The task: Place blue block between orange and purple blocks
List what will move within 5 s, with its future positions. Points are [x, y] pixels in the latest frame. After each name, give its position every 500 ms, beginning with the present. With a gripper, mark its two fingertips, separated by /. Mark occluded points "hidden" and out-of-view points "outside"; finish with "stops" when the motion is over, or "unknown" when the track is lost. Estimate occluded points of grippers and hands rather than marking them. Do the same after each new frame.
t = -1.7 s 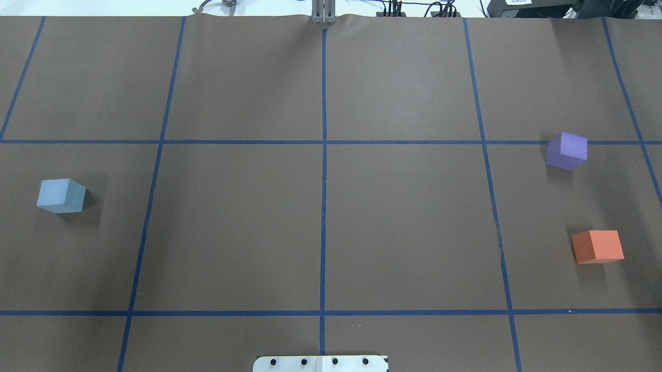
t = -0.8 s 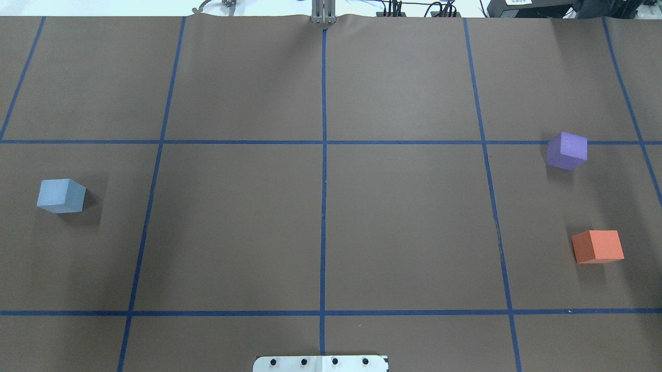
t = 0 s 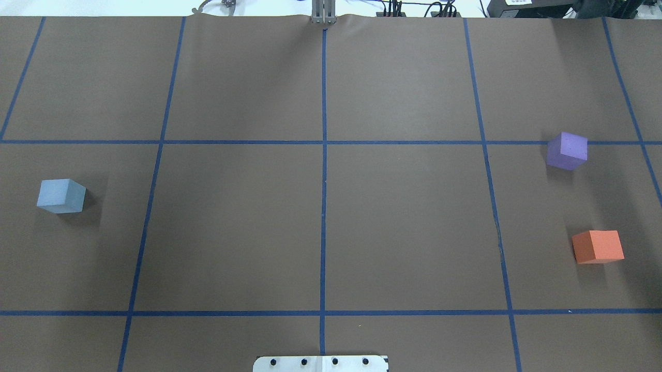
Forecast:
light blue block: [61, 195] [61, 195] [61, 195] [60, 196] [62, 195] [102, 184] [142, 172] [238, 170] [308, 178] [323, 184] [322, 187]
robot's left gripper: outside [4, 164]/[48, 161] [30, 183]/[72, 183] [28, 188]/[70, 190] [37, 189]/[74, 191] [49, 196]/[74, 197] [89, 170]/[118, 170] [236, 165]/[264, 162] [296, 173]/[321, 169] [311, 180]/[336, 177] [312, 185]/[336, 186]
robot's right gripper: outside outside outside outside outside outside outside outside outside [606, 30]/[659, 41] [545, 31]/[599, 46]

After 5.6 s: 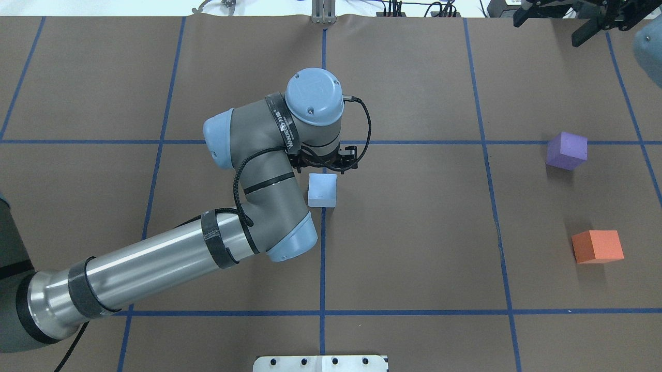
light blue block: [322, 190] [322, 190] [322, 190] [322, 190] [322, 190] [322, 190] [321, 190] [341, 182] [410, 158] [479, 152] [549, 158]
robot's left gripper: [301, 167]/[340, 169] [248, 124]/[290, 124] [142, 94]/[185, 97] [61, 72]/[105, 80] [23, 66]/[67, 76] [19, 68]/[64, 78] [12, 74]/[56, 85] outside/[6, 89] outside outside outside
robot's right gripper: [514, 24]/[569, 41] [452, 40]/[509, 57] [352, 110]/[407, 117] [299, 154]/[344, 158] [303, 178]/[344, 179] [306, 187]/[345, 188] [307, 191]/[343, 191] [311, 187]/[336, 187] [372, 161]/[399, 160] [496, 139]/[523, 136] [568, 152]/[595, 149]

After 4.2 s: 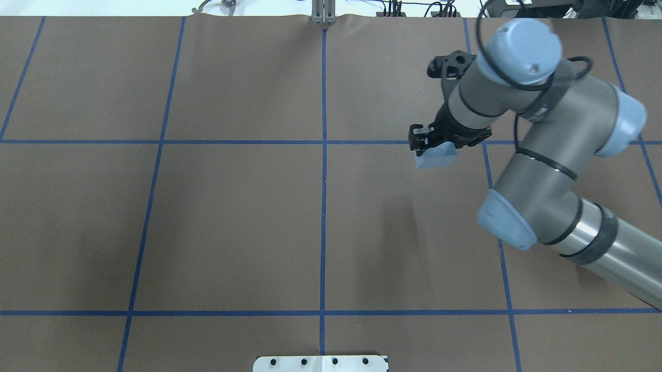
light blue block: [435, 149] [505, 154] [575, 160] [581, 175] [579, 187] [577, 192] stops
robot's right gripper: [419, 151]/[446, 149] [534, 139]/[561, 136] [574, 160]/[601, 157] [567, 176]/[592, 174] [564, 189]/[588, 187] [565, 193]/[590, 191] [559, 188]/[598, 184] [599, 167]/[641, 162] outside outside outside

